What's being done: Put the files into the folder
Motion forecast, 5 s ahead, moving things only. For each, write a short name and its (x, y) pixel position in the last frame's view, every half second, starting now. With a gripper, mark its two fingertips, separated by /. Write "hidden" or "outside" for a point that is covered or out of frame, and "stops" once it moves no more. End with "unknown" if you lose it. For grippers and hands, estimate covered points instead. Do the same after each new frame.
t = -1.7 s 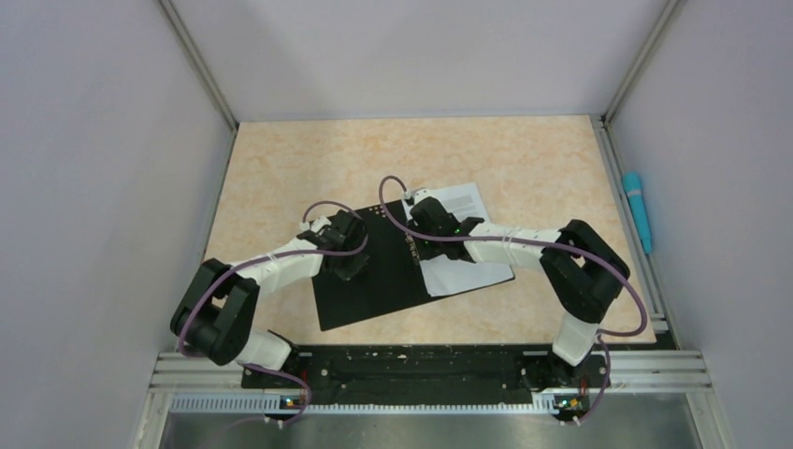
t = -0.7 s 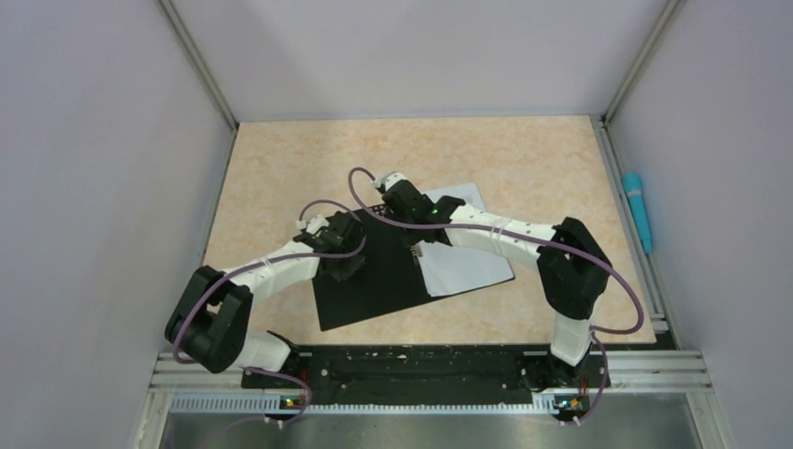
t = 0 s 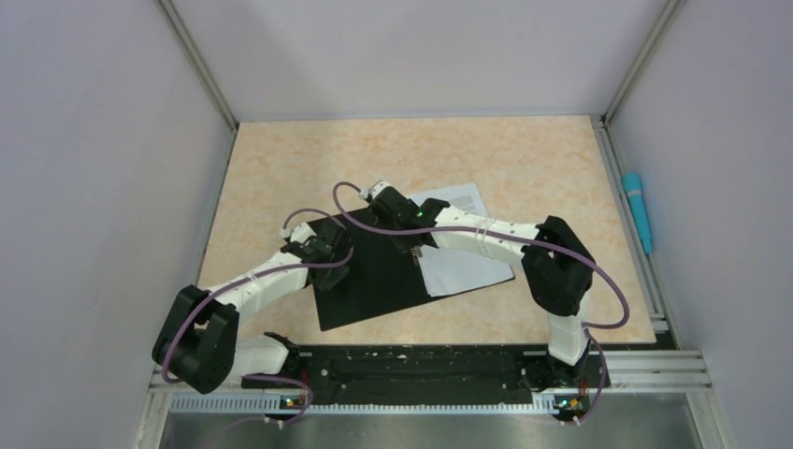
robot's right gripper: (402, 241)/(405, 239) (408, 242)/(409, 240) (408, 244)/(409, 242) (413, 251)/(413, 250) (423, 260)/(423, 260) (402, 236)/(405, 234) (401, 233)/(403, 230) (403, 234)/(405, 232) (403, 235)/(405, 233) (405, 235)/(406, 233) (408, 240)/(409, 238)

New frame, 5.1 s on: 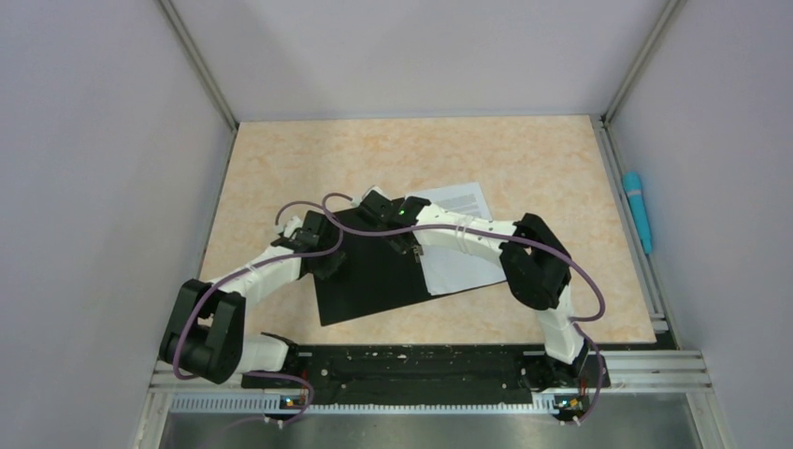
white printed paper sheets: (458, 238) (459, 241) (461, 244) (463, 250) stops

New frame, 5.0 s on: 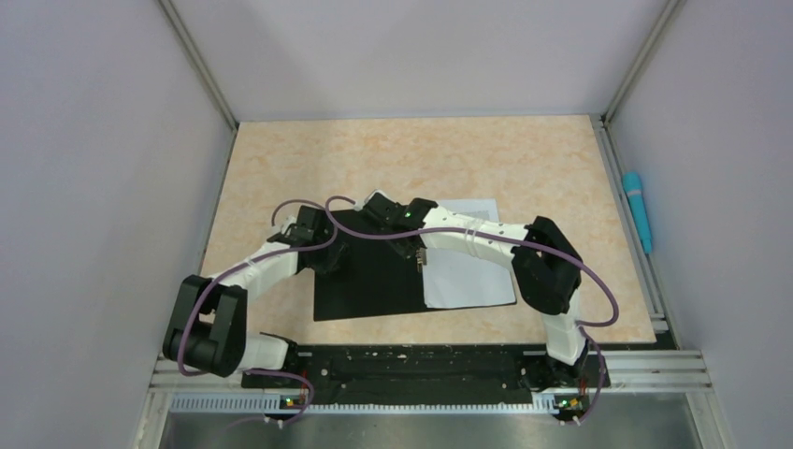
robot's left gripper: (336, 267)/(346, 252) (330, 266)/(347, 249) (313, 274)/(338, 254) stops

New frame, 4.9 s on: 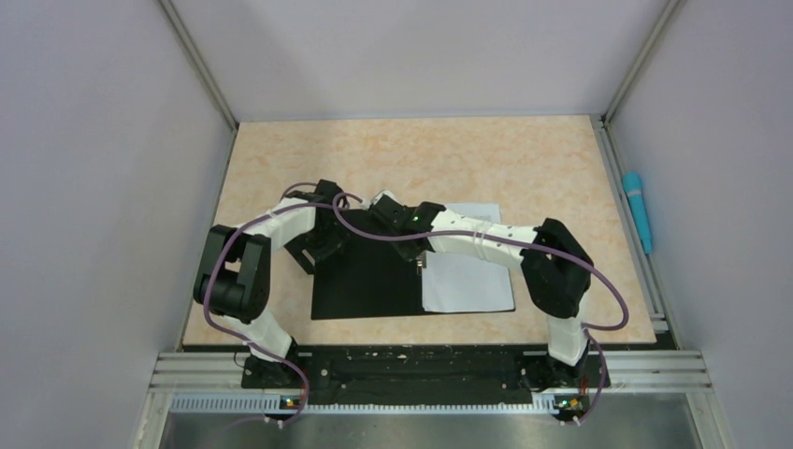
robot's left gripper: (314, 274)/(339, 255) (315, 274)/(339, 255) (315, 275)/(339, 255) (315, 275)/(339, 255) (316, 274)/(339, 255) (315, 273)/(340, 255) (315, 272)/(340, 254) (315, 272)/(340, 254) (316, 271)/(341, 254) (313, 262)/(342, 245) (320, 248)/(352, 236)
robot's right gripper: (413, 249)/(414, 248) (418, 254)/(418, 253) (417, 260)/(417, 260) (417, 264)/(418, 264) (419, 267)/(419, 267) (419, 270)/(419, 270) (417, 270)/(417, 270) (415, 269)/(415, 269) (411, 266)/(412, 266) (413, 247)/(429, 240) (418, 258)/(429, 254)

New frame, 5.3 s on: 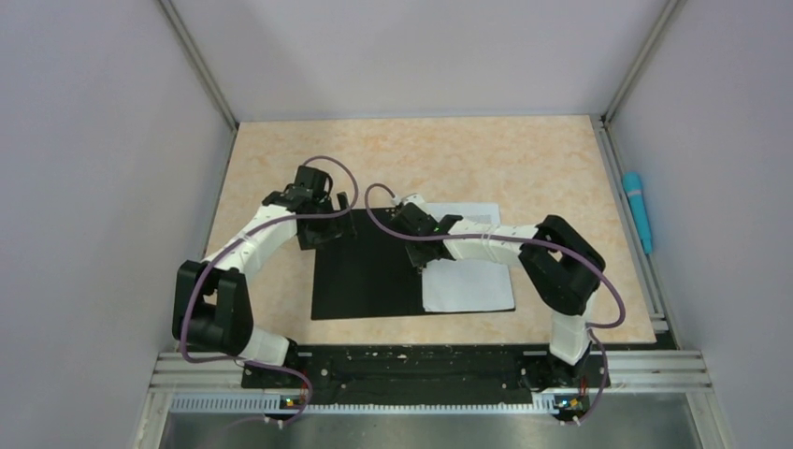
grey folder with black interior: (411, 260) (422, 257) (424, 257) (424, 257) (423, 256) (422, 255) (421, 252) (421, 249) (411, 245) (408, 242) (423, 244)
white printed paper sheets: (465, 258) (476, 254) (477, 253) (477, 253) (476, 252) (475, 251) (476, 248) (478, 246) (457, 248) (437, 250) (436, 251)
robot's left gripper: (322, 246)/(354, 236) (315, 242)/(346, 231) (317, 247)/(346, 233) (313, 247)/(342, 232) (311, 247)/(340, 232) (312, 255)/(340, 239) (319, 255)/(346, 239) (324, 253)/(349, 236) (341, 232)/(360, 214) (355, 215)/(374, 202) (410, 212)/(432, 204)
robot's right gripper: (418, 256)/(426, 253) (432, 249)/(438, 248) (435, 246)/(437, 246) (424, 250)/(430, 248) (427, 253)/(432, 252) (429, 249)/(430, 249) (430, 246)/(430, 246) (431, 239)/(432, 238) (417, 243)/(418, 243) (381, 246)/(388, 245) (445, 196)/(463, 199)

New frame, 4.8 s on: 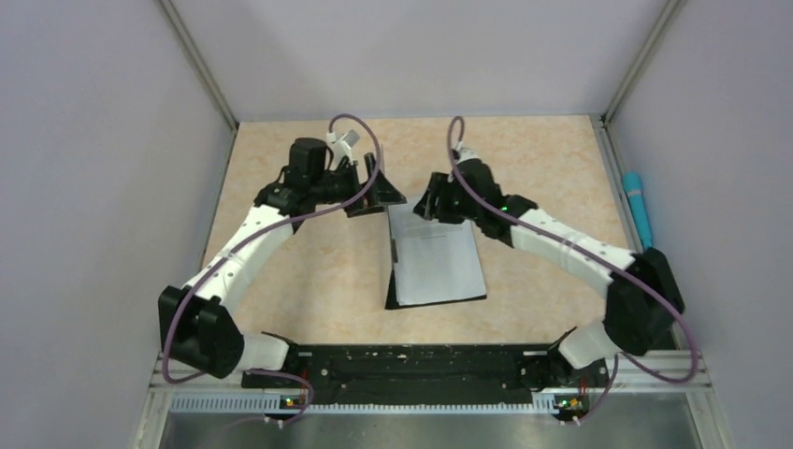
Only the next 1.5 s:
grey folder with black interior: (418, 243) (435, 247) stops
robot's left gripper: (384, 209)/(406, 200) (439, 228)/(463, 222) (411, 219)/(441, 217) (351, 193)/(387, 189)
robot's right gripper: (415, 210)/(430, 212) (471, 197)/(494, 200) (463, 204)/(492, 206) (455, 198)/(486, 199)

